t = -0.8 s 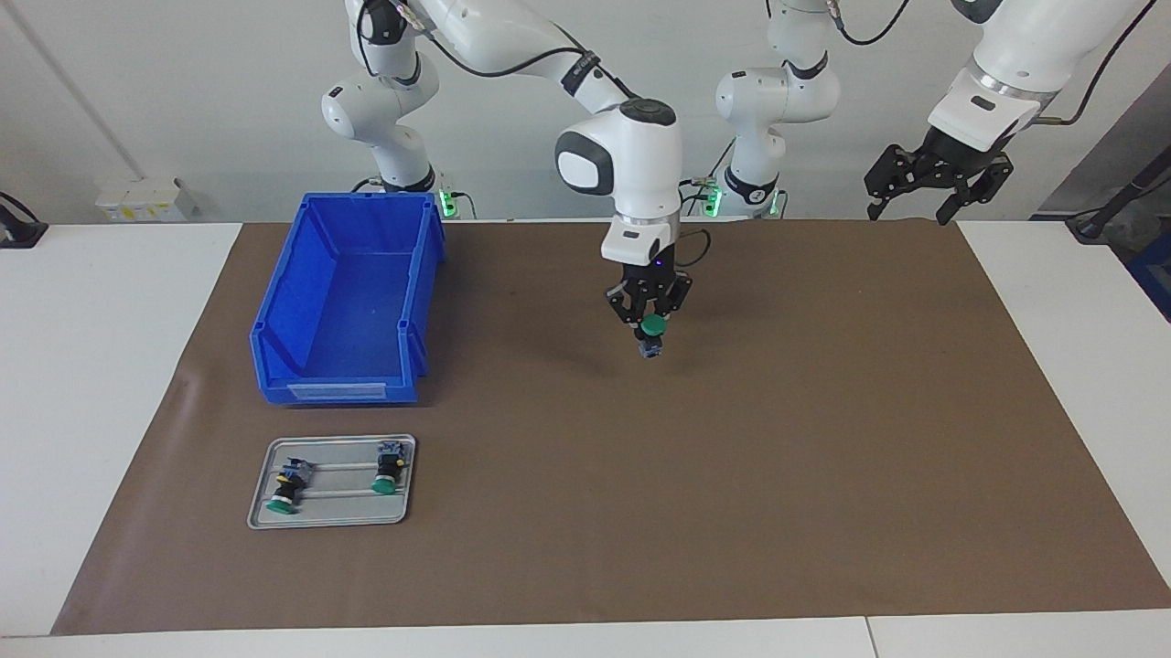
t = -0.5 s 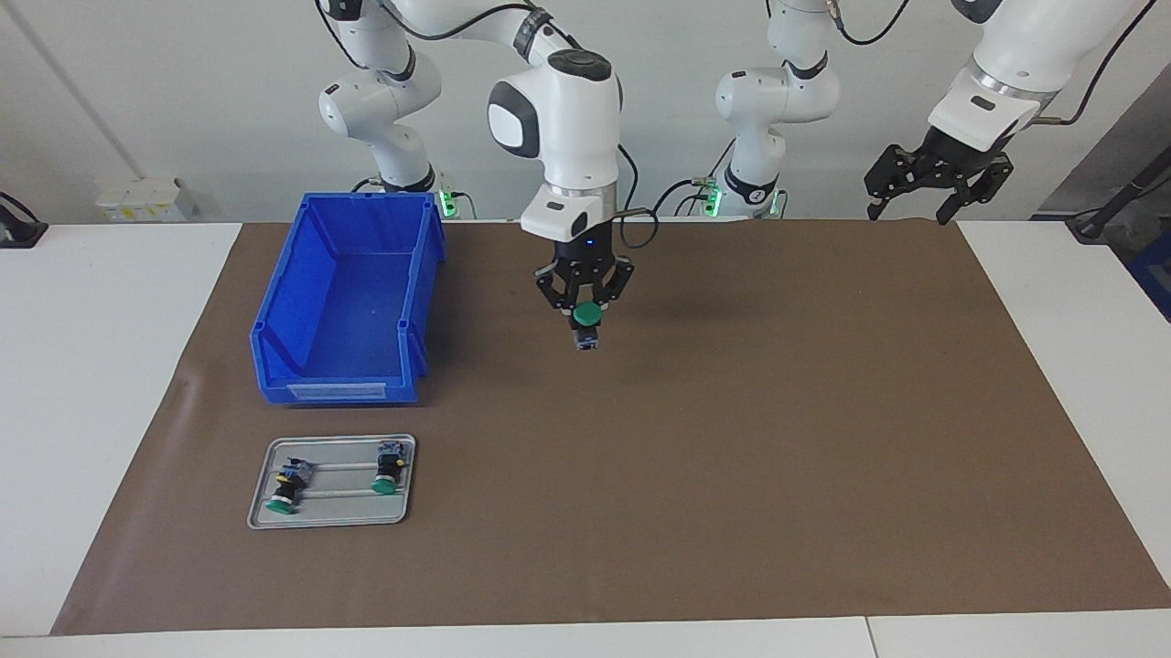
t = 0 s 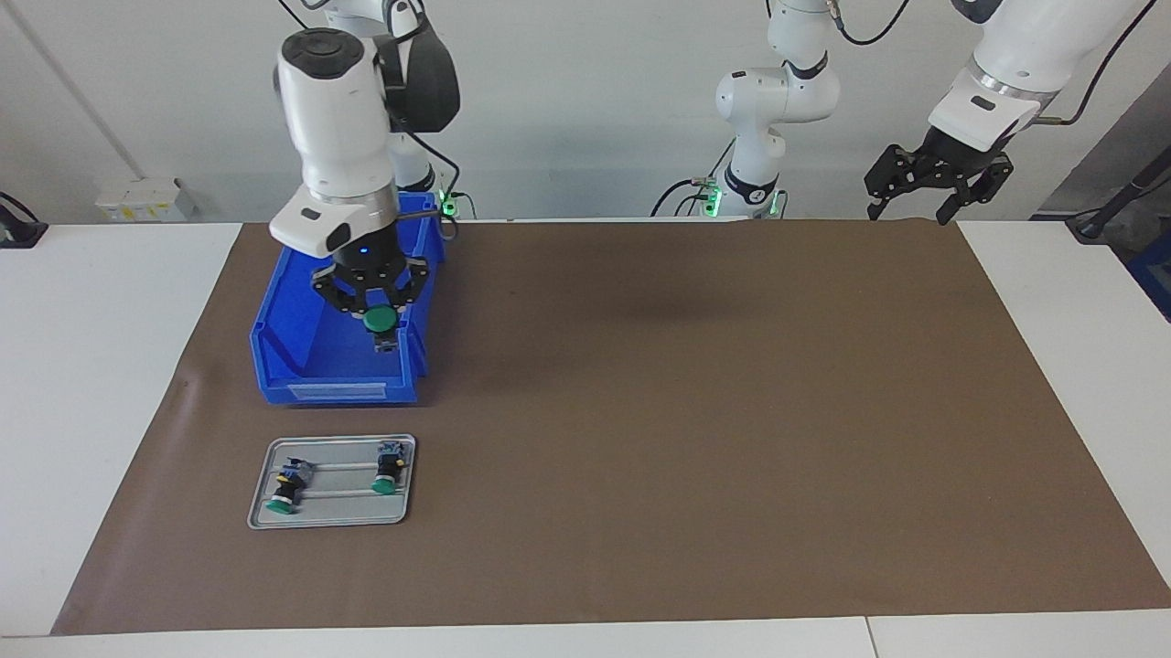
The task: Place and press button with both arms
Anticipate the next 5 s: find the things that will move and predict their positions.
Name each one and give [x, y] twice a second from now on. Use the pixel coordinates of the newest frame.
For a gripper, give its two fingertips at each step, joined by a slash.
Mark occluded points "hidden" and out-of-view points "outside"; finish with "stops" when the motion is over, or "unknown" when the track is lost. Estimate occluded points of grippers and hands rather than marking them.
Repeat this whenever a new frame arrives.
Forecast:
green-capped push button: [381, 329] [342, 333] [335, 336] [344, 337] stops
robot's right gripper: [372, 327]/[395, 324] [318, 336]/[339, 332] [332, 335]/[350, 330] [339, 337]/[356, 333] [339, 341]/[364, 335] [314, 337]/[366, 325] [287, 324]/[345, 314] [247, 294]/[312, 292] [205, 223]/[273, 228] stops

